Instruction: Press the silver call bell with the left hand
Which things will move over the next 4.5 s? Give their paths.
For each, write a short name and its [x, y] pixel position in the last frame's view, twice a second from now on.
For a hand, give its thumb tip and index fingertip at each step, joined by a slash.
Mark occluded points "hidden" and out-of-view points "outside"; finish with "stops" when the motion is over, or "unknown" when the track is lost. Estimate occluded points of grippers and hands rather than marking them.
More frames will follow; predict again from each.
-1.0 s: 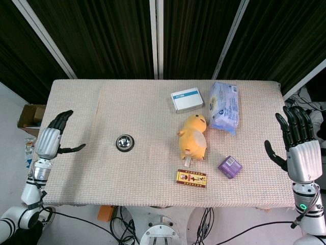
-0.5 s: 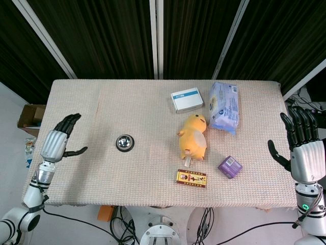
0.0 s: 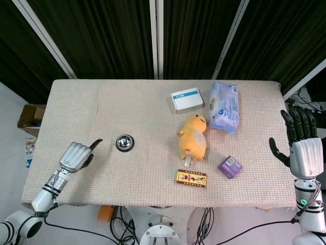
left robot hand: [92, 155]/[102, 140] [107, 152]/[117, 137] [112, 152]/[122, 137] [112, 152]/[122, 138] [112, 153]/[122, 139] [113, 152]/[122, 137] [113, 154]/[123, 140] [113, 153]/[122, 139] [112, 151]/[122, 136] [107, 148]/[115, 131]

